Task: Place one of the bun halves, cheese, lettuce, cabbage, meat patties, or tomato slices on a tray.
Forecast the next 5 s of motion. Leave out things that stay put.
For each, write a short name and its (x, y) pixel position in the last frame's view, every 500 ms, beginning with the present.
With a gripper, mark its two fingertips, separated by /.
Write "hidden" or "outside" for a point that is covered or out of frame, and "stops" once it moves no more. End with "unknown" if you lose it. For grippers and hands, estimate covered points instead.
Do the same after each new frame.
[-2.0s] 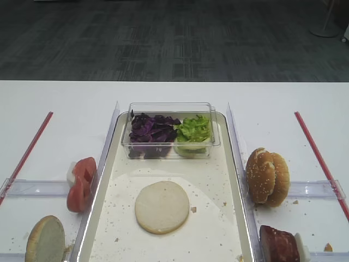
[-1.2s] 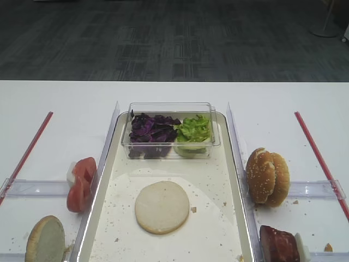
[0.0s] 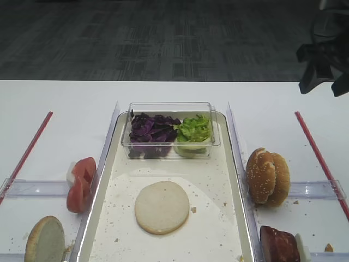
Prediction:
robot's right gripper: (304, 87)/(331, 89) (282, 99)/(304, 102) (279, 99)/(300, 101) (245, 108)/(266, 106) (198, 117)/(218, 112) (181, 120)/(201, 114) (174, 125)/(192, 118) (178, 139)/(195, 132) (183, 139)/(197, 133) (184, 141)/(197, 135) (187, 140)/(195, 136)

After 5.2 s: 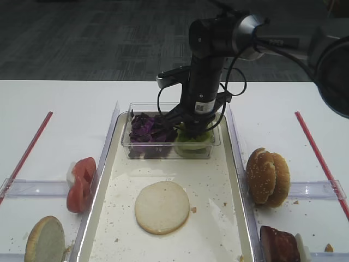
green lettuce leaf: (193, 129) (192, 119) (191, 109) (185, 103) (179, 97) (163, 122) (150, 159) (159, 197) (154, 208) (159, 208) (162, 207)
robot's right gripper: (190, 139)/(194, 137) (191, 134)/(193, 134) (186, 109)/(188, 109) (184, 91)/(186, 90) (176, 90)/(178, 89) (166, 107)/(168, 106) (139, 160)/(142, 159) (149, 196)/(152, 194) (145, 210)/(148, 208) (150, 205)/(152, 204) (154, 201)/(156, 199)

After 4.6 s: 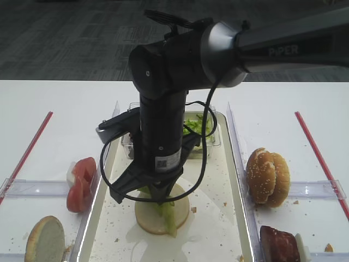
green lettuce leaf: (162, 207) (162, 207) (162, 208) (157, 212) (156, 212) (160, 210) (164, 207) (168, 204) (168, 202) (166, 201) (164, 200)
robot's right gripper: (153, 203)/(156, 201) (154, 201)/(157, 199) (153, 202)/(157, 199) (145, 212)/(165, 196) (146, 208)/(171, 187) (154, 204)/(178, 181) (160, 204)/(183, 181) (161, 206)/(184, 183) (141, 172)/(166, 151) (125, 157)/(152, 137) (152, 139)/(176, 123)

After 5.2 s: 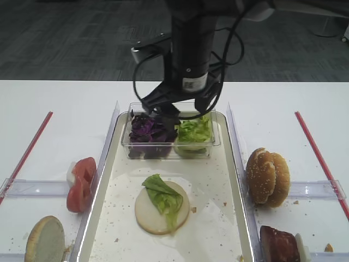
robot's right gripper: (171, 127)/(195, 114) (235, 101)/(260, 94) (284, 91)/(311, 88) (294, 90)/(321, 87) (306, 78)/(336, 75) (343, 82)/outside outside outside outside outside outside

